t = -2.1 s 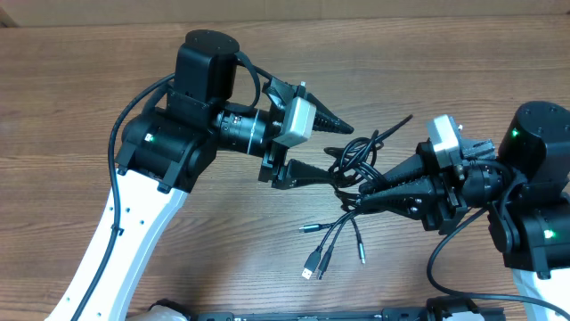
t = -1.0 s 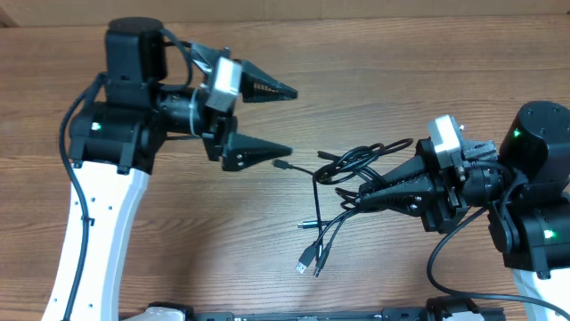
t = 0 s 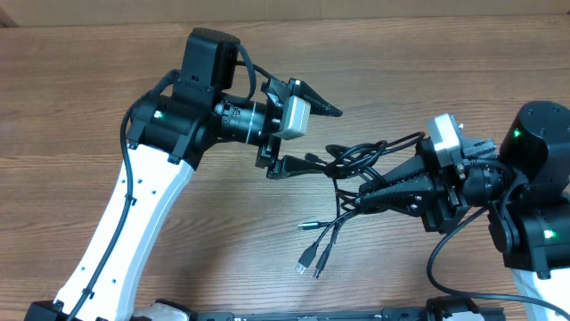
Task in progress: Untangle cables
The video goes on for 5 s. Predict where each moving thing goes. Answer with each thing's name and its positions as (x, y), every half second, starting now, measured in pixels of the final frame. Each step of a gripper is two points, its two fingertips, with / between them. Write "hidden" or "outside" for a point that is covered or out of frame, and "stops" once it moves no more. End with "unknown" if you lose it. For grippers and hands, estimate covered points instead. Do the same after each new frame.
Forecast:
tangled black cables: (350, 180) (350, 181) (347, 182) (347, 182) (348, 182) (348, 180) (350, 171) (353, 143) (356, 115) (363, 112) (374, 121)
robot's left gripper: (339, 116)/(331, 168) (306, 94)/(302, 145) (316, 101)/(307, 157) (337, 113)/(323, 170) (340, 138)/(338, 147) (355, 159)/(354, 160) (336, 137)/(336, 137) (328, 95)/(328, 95) (348, 93)/(348, 93) (366, 98)/(366, 98) (372, 102)/(372, 102)
robot's right gripper: (358, 191)/(358, 190) (358, 191)/(358, 190) (358, 191)/(358, 191) (358, 191)/(358, 190) (358, 191)/(358, 191) (358, 191)/(358, 191) (357, 200)/(352, 154) (348, 162)/(352, 136) (348, 159)/(352, 132) (348, 150)/(354, 128) (349, 144)/(354, 127)

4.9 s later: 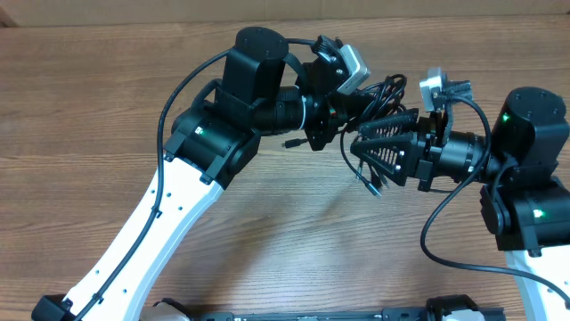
tangled black cables: (374, 121) (373, 120) (371, 124) (370, 127) (370, 130) (371, 131) (372, 131) (375, 136) (375, 114) (395, 125) (399, 128)
robot's left gripper: (372, 102)/(372, 102) (373, 103)/(373, 103) (375, 105)/(375, 105) (378, 107)/(378, 107) (381, 107)/(381, 107) (374, 107)/(374, 107) (372, 106)/(372, 106) (375, 114)/(375, 114) (375, 97)/(375, 97) (393, 104)/(393, 104) (400, 110)/(400, 110)
robot's right gripper: (349, 145)/(354, 128) (351, 134)/(360, 121) (360, 124)/(364, 118) (358, 128)/(363, 120) (359, 127)/(361, 123) (357, 124)/(357, 124) (379, 114)/(379, 114) (400, 107)/(402, 101) (396, 123)/(399, 108) (396, 121)/(398, 112) (397, 117)/(397, 117)

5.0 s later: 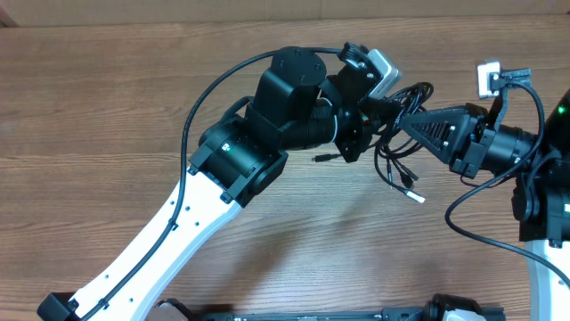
tangled black cables: (399, 128) (400, 128) (403, 130) (404, 137) (412, 155) (404, 145) (396, 136) (404, 121) (410, 110) (414, 106) (418, 103)
robot's left gripper: (400, 110)/(400, 110) (400, 109)/(400, 110) (404, 112)/(405, 113) (404, 120)/(404, 121) (408, 141)/(408, 141) (416, 144)/(416, 144) (388, 111)/(388, 111) (396, 96)/(396, 97) (403, 85)/(404, 86) (418, 88)/(418, 89) (416, 84)/(416, 84)
robot's right gripper: (397, 117)/(397, 117) (396, 122)/(397, 117) (396, 123)/(396, 120) (408, 106)/(408, 106) (462, 82)/(462, 82) (486, 87)/(490, 74) (483, 96)/(480, 84) (445, 108)/(437, 97) (416, 124)/(406, 108) (405, 116)/(400, 106) (406, 113)/(403, 100)

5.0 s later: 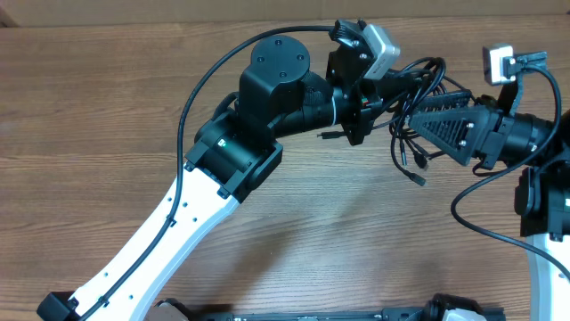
tangled black cables: (418, 103) (419, 101) (419, 98) (419, 101) (421, 104) (424, 105) (425, 109) (425, 106) (435, 105) (427, 138) (411, 150)
robot's left gripper: (416, 84)/(416, 84) (424, 81)/(424, 82) (418, 78)/(418, 78) (418, 79)/(419, 79) (429, 86)/(429, 87) (447, 96)/(447, 97) (447, 97)/(447, 97) (414, 78)/(414, 78) (398, 84)/(398, 84) (397, 128)/(397, 129) (397, 125)/(397, 125)
robot's right gripper: (406, 113)/(403, 100) (414, 99)/(413, 93) (413, 95)/(412, 91) (414, 94)/(413, 90) (414, 94)/(413, 90) (412, 97)/(411, 95) (412, 95)/(412, 95) (415, 93)/(415, 93) (450, 90)/(450, 90) (458, 89)/(457, 88) (457, 92)/(454, 92)

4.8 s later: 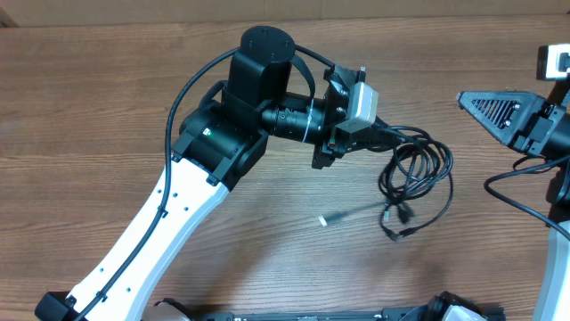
tangled black cables: (414, 172) (405, 116) (421, 97) (427, 89) (427, 93) (423, 91) (425, 89) (427, 87) (429, 86) (429, 89) (432, 97)
robot's left gripper: (398, 138)/(398, 139) (398, 86)/(398, 86) (405, 58)/(405, 58) (418, 63)/(418, 63) (420, 68)/(420, 68) (420, 69)/(420, 70) (420, 70)/(420, 70) (422, 62)/(422, 62) (420, 52)/(420, 52) (432, 60)/(432, 60) (430, 62)/(430, 62)
robot's right gripper: (457, 91)/(456, 90) (457, 94)/(451, 95) (442, 99)/(437, 100) (435, 101)/(430, 101) (435, 99)/(431, 99) (436, 93)/(434, 93) (441, 82)/(439, 82) (440, 84)/(438, 85) (438, 92)/(435, 93) (426, 97)/(424, 97) (427, 96)/(427, 96)

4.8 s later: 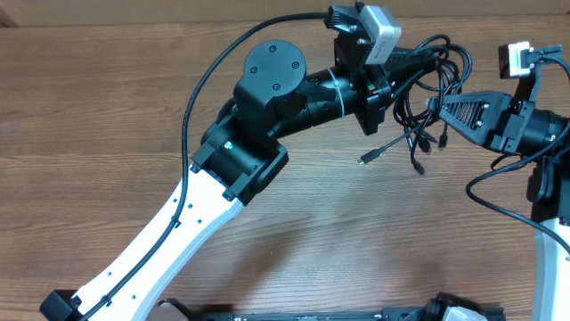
tangled black cables: (429, 91) (435, 107) (441, 123) (451, 147) (445, 166) (430, 154) (410, 114) (396, 90) (394, 88) (391, 91) (388, 98)
robot's left gripper: (432, 60)/(432, 60) (432, 80)/(432, 80) (428, 135)/(428, 135) (443, 172)/(443, 172) (444, 183)/(444, 184) (421, 127)/(421, 128) (392, 69)/(393, 69) (392, 67)/(392, 67) (391, 67)/(391, 68) (391, 71)/(391, 71) (389, 75)/(390, 75)
robot's right gripper: (425, 97)/(425, 97) (456, 85)/(456, 85) (479, 77)/(479, 77) (488, 64)/(488, 64) (493, 56)/(495, 49) (490, 68)/(481, 65) (494, 56)/(479, 69) (488, 61)/(484, 98) (428, 92)/(435, 114) (413, 92)/(415, 102) (414, 93)/(411, 105)

